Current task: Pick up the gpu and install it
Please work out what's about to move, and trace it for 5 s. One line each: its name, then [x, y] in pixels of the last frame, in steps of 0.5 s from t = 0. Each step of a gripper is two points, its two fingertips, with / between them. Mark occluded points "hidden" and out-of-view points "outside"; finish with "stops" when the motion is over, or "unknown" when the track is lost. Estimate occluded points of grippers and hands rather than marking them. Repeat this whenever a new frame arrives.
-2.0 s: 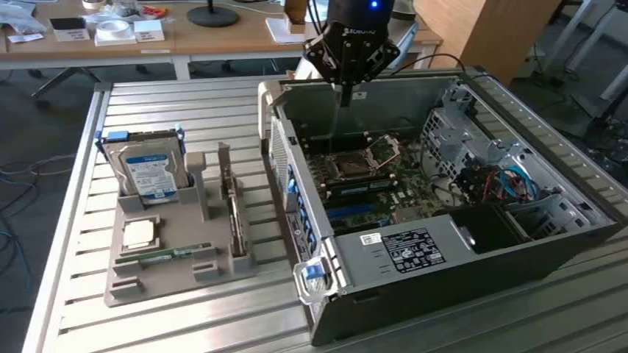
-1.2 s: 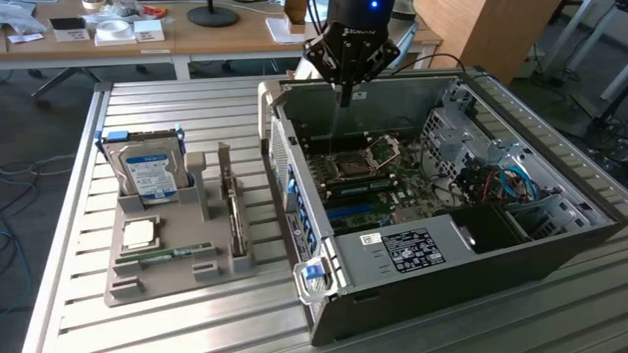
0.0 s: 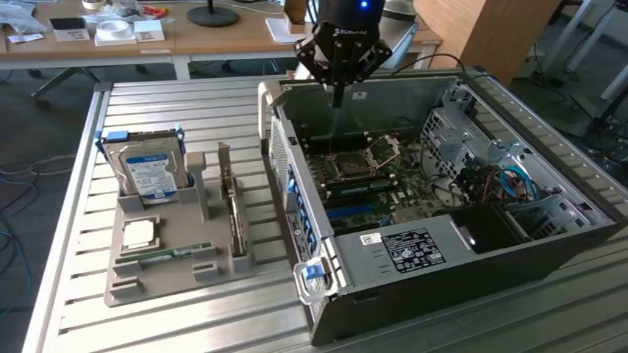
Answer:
gripper: [335, 104]/[334, 104] [326, 105]/[326, 105] [317, 105]/[316, 105] [307, 106]/[306, 106] [298, 107]/[297, 107] [287, 108]/[287, 108] [276, 109]/[276, 109] [266, 110]/[265, 110] [254, 112]/[254, 112] [243, 113]/[243, 113] [233, 114]/[232, 114]

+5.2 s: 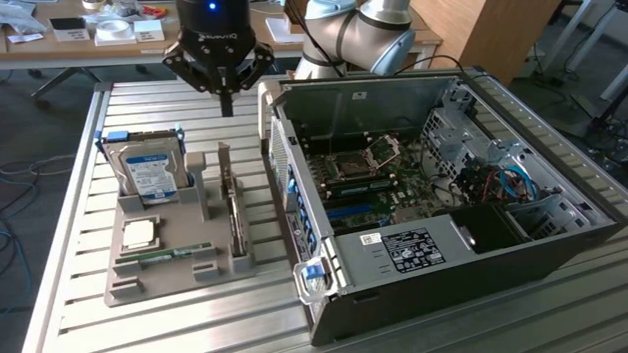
gripper: [228, 114]/[228, 114] [226, 115]/[225, 115] [225, 115]/[225, 115] [225, 118]/[224, 118] [225, 123]/[224, 123] [225, 131]/[225, 131] [225, 137]/[224, 137] [225, 143]/[225, 143] stops

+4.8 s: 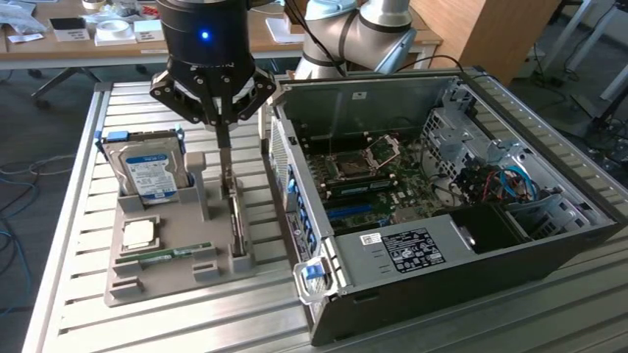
gripper: [225, 145]/[225, 145] [225, 146]/[225, 146] [225, 146]/[225, 146] [229, 145]/[221, 146] [236, 144]/[214, 146] [240, 144]/[209, 147] [241, 149]/[210, 152] [241, 154]/[211, 157] [241, 159]/[212, 162] [242, 163]/[213, 166] [242, 168]/[214, 171]

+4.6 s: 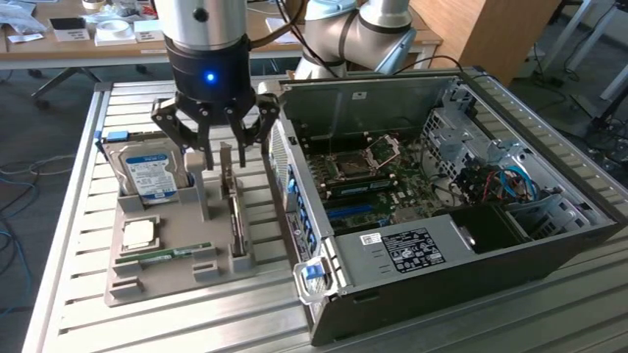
gripper: [242, 164]/[213, 167] [242, 169]/[214, 172] [243, 173]/[215, 176] [243, 178]/[215, 180] [243, 182]/[216, 185] [244, 186]/[217, 189] [244, 190]/[218, 193] [244, 194]/[218, 197] [245, 198]/[219, 201] [245, 201]/[220, 204] [246, 204]/[221, 207]

